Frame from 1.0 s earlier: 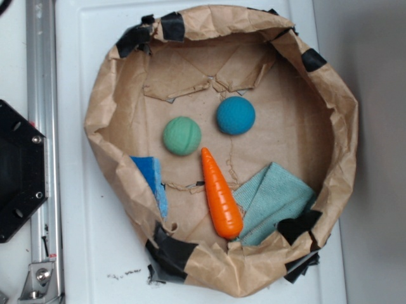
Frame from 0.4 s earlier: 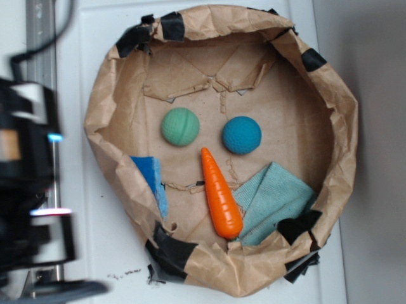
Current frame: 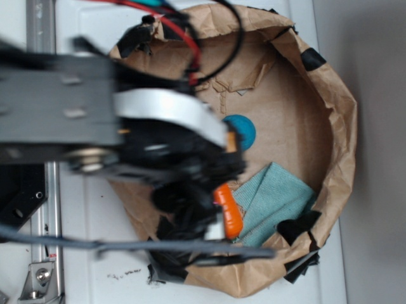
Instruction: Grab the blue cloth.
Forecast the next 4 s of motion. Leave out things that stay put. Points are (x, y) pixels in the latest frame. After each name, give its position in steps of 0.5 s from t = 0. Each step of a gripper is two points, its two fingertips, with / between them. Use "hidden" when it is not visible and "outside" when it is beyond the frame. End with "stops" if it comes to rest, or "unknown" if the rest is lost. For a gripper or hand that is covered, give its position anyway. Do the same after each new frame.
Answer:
light blue cloth: (272, 204) (272, 204) (274, 205) (278, 208) (280, 213) (281, 219) hidden hidden (245, 114)
black robot gripper: (181, 127)/(170, 182) (244, 125)/(232, 179) (279, 136)/(267, 184) (272, 166)/(260, 200) (273, 165)/(263, 193) (272, 182)/(266, 196) (269, 162)/(266, 174) (266, 134)/(265, 145) (259, 90)/(259, 101)

